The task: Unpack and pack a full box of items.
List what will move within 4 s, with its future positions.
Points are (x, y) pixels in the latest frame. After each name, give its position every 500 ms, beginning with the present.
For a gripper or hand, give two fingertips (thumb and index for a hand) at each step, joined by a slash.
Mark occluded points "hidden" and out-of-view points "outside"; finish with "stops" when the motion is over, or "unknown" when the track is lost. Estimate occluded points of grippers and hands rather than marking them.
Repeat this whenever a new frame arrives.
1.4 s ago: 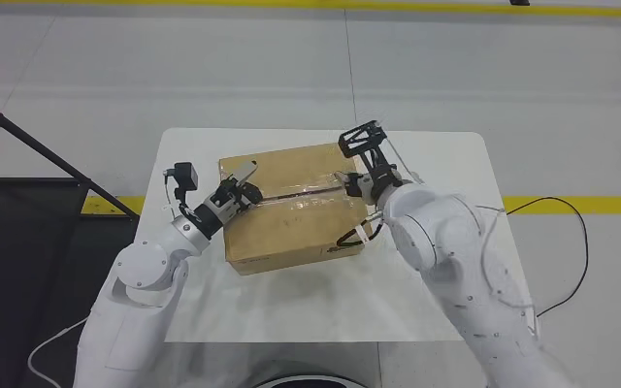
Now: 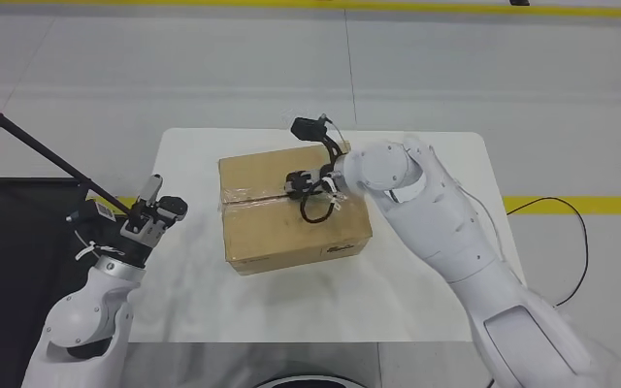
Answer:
robot's left gripper: (178, 201)/(154, 176) (182, 198)/(158, 172) (187, 196)/(165, 171) (192, 200)/(174, 174) (214, 214)/(204, 189) (225, 214)/(217, 190) (228, 217)/(219, 193) (199, 204)/(181, 180) (188, 201)/(167, 177)
robot's right gripper: (283, 186)/(284, 186) (304, 184)/(305, 184) (341, 178)/(341, 178) (360, 172)/(360, 172) (327, 188)/(328, 189) (290, 193)/(291, 193) (256, 197)/(257, 197) (300, 160)/(300, 160) (363, 180)/(363, 180)

